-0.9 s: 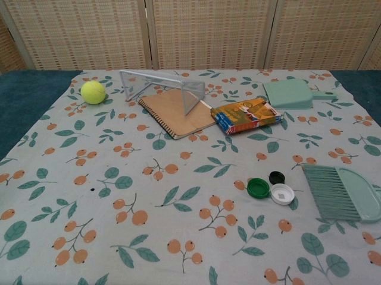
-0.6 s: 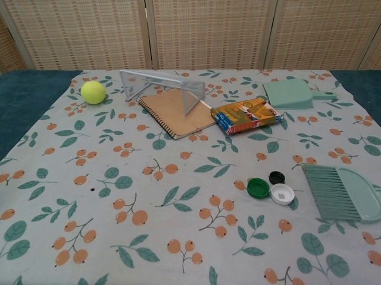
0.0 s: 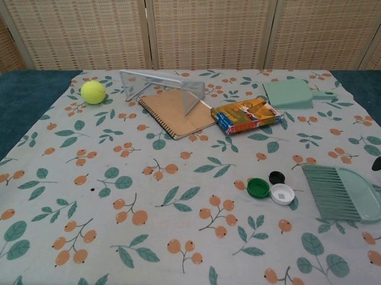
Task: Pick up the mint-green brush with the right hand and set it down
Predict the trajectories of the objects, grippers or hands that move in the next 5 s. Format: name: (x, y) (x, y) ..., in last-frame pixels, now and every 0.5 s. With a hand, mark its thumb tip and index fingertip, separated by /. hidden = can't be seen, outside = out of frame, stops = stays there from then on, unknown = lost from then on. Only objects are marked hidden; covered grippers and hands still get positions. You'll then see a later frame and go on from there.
mint-green brush: (349, 194) (349, 195) (350, 196) (350, 191) (345, 163) (309, 165) (267, 190) (268, 186) (297, 168) (326, 148) (361, 135)
green bottle cap: (258, 188) (258, 188) (258, 188) (258, 188) (258, 188) hidden hidden hidden hidden hidden (334, 130)
right robot hand: (380, 205)/(373, 168) outside outside outside outside (340, 151)/(319, 140) (310, 157)/(290, 151) (302, 151)/(283, 149) (327, 137)/(309, 134) (352, 121)/(336, 117) (376, 109)/(371, 106)

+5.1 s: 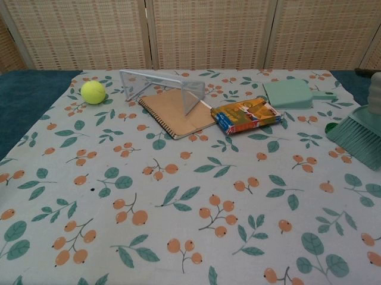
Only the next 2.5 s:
mint-green brush: (368, 132) (338, 118) (284, 176) (283, 189) stops
right robot hand: (380, 107)/(379, 104) (380, 112)/(367, 99) (326, 180)/(312, 166) (340, 196)/(292, 157) (380, 148)/(357, 112) outside

